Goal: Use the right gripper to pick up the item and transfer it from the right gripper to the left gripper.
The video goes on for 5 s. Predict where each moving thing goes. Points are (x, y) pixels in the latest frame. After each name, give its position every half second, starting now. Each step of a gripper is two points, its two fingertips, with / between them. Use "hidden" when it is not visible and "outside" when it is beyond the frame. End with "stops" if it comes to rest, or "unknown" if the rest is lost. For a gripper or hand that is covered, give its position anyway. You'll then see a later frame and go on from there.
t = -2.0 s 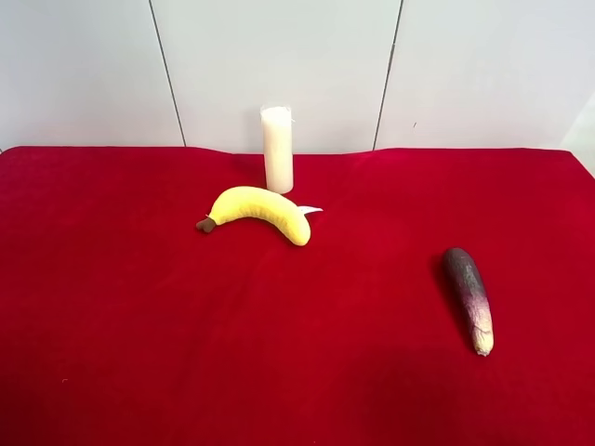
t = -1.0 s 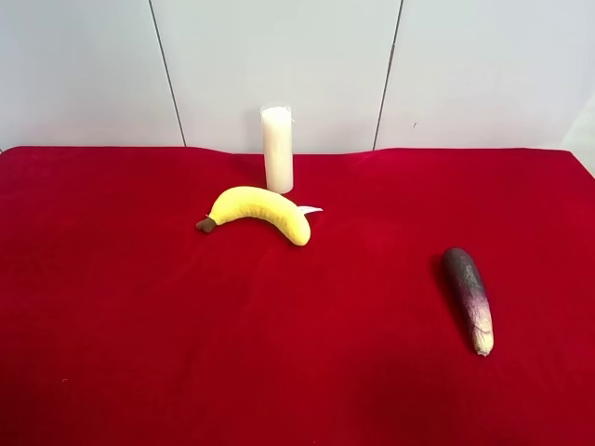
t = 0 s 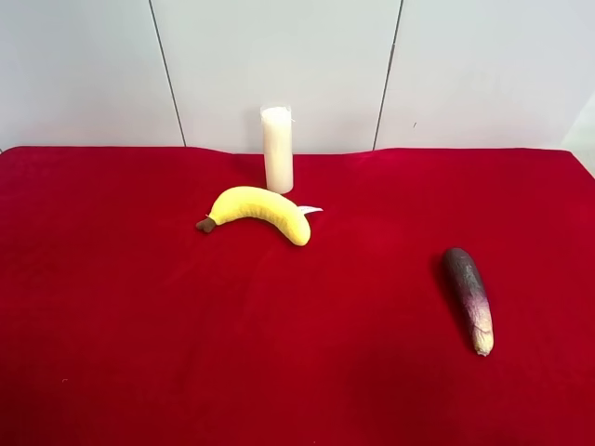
right gripper: outside (515, 289)/(520, 283) (504, 310)/(530, 303) (485, 347)/(549, 337) (487, 348)/(559, 339) (486, 343)/(558, 334) (468, 345)/(542, 333) (451, 347)/(526, 333) (453, 345)/(525, 331) (452, 342)/(523, 329) (453, 342)/(515, 330)

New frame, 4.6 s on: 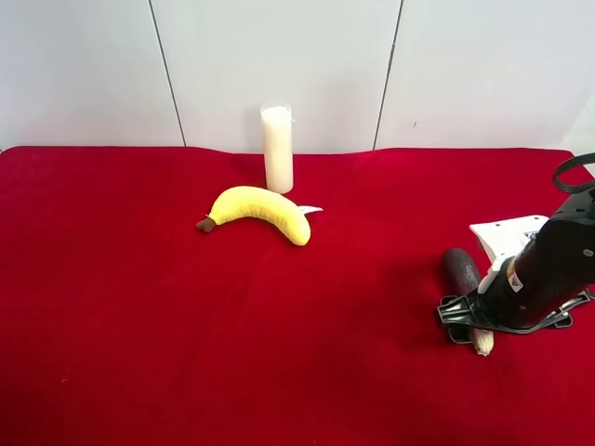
purple eggplant: (470, 299) (470, 299) (466, 298) (458, 289) (444, 259) (401, 206) (358, 153) (323, 103) (321, 73) (327, 66) (326, 66)
right gripper: (452, 341)/(522, 328) (453, 342)/(512, 331) (456, 341)/(499, 332) (459, 333)/(484, 327) (445, 306)/(470, 298) (406, 257)/(431, 246) (367, 209)/(392, 194) (335, 163)/(361, 147) (332, 138)/(359, 121) (335, 130)/(363, 114) (334, 129)/(363, 113)

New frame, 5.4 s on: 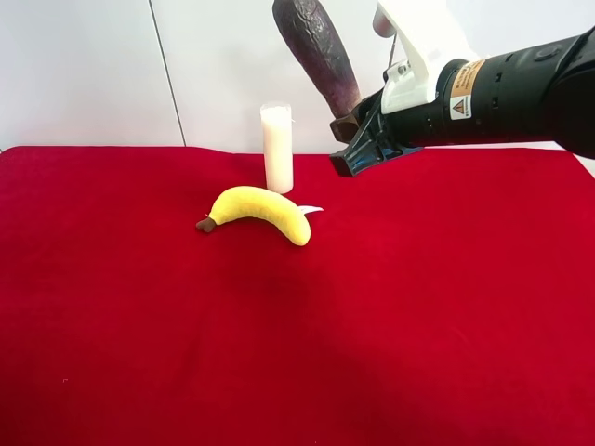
left gripper: outside outside outside outside (73, 158)/(73, 154) (164, 126)/(165, 122) (244, 66)/(246, 62) (316, 40)/(319, 34) (311, 45)/(335, 32) (301, 55)/(335, 25) (291, 68)/(320, 11)

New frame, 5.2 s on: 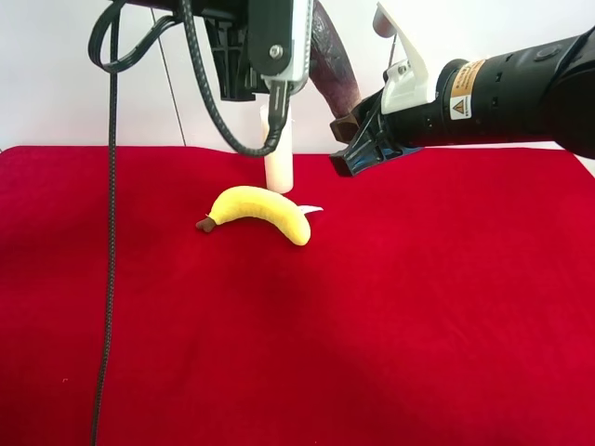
purple eggplant: (326, 66) (329, 63) (334, 64) (335, 63) (336, 63) (336, 62) (337, 62) (327, 56) (299, 42) (311, 57) (314, 61)
left gripper: (286, 74)/(313, 5) (293, 84)/(320, 9) (299, 89)/(326, 14) (300, 92)/(328, 16) (300, 92)/(330, 17) (299, 93)/(332, 19) (303, 93)/(334, 20) (295, 85)/(323, 14) (266, 71)/(291, 4) (261, 83)/(284, 6) (270, 95)/(305, 15)
right gripper: (334, 129)/(363, 113) (335, 127)/(364, 111) (339, 127)/(368, 111) (340, 127)/(369, 111) (340, 126)/(369, 110) (341, 125)/(370, 110) (339, 122)/(368, 105) (326, 114)/(356, 95) (304, 105)/(334, 88) (319, 116)/(348, 97) (325, 118)/(352, 98)

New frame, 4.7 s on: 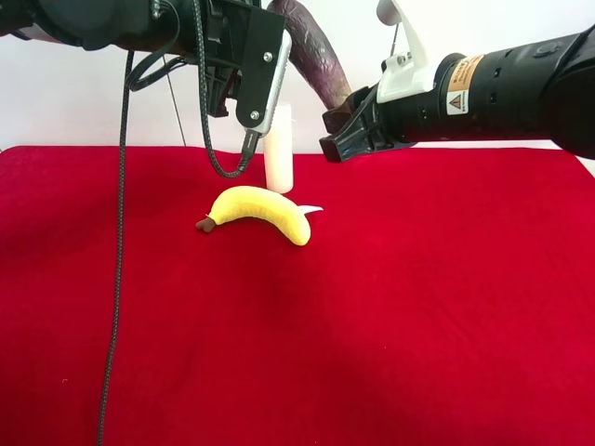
purple eggplant: (316, 63) (313, 60) (302, 60) (299, 62) (303, 54) (303, 54) (303, 54) (302, 46) (302, 43) stops
left gripper: (258, 87)/(282, 7) (276, 99)/(318, 19) (289, 101)/(342, 18) (293, 100)/(347, 19) (294, 92)/(337, 51) (294, 92)/(337, 51) (294, 92)/(337, 51) (299, 75)/(339, 36) (301, 70)/(339, 33) stops
right gripper: (325, 120)/(353, 100) (324, 116)/(352, 97) (312, 118)/(340, 98) (308, 120)/(336, 100) (311, 112)/(339, 92) (311, 112)/(339, 92) (311, 112)/(339, 92) (302, 146)/(361, 103) (344, 132)/(379, 102) (393, 110)/(396, 99) outside

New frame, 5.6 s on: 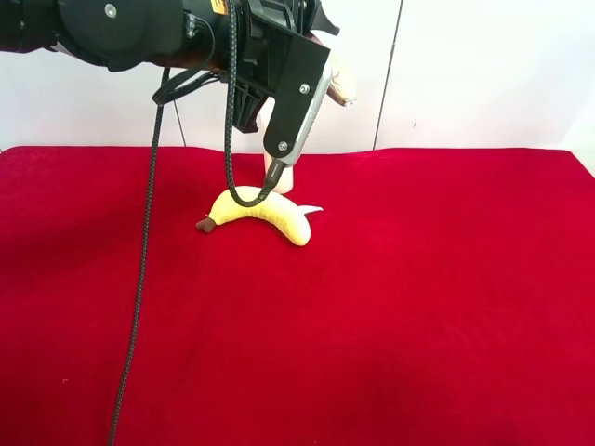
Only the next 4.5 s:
purple eggplant: (302, 41) (302, 43) (301, 45) (301, 46) (291, 32) (170, 7) hidden hidden (26, 208) (41, 232)
left gripper: (301, 67)/(338, 31) (301, 69)/(338, 33) (301, 72)/(338, 35) (300, 73)/(337, 37) (298, 61)/(321, 17) (191, 36)/(200, 2) outside outside (50, 219)/(33, 190) (64, 241)/(47, 214)

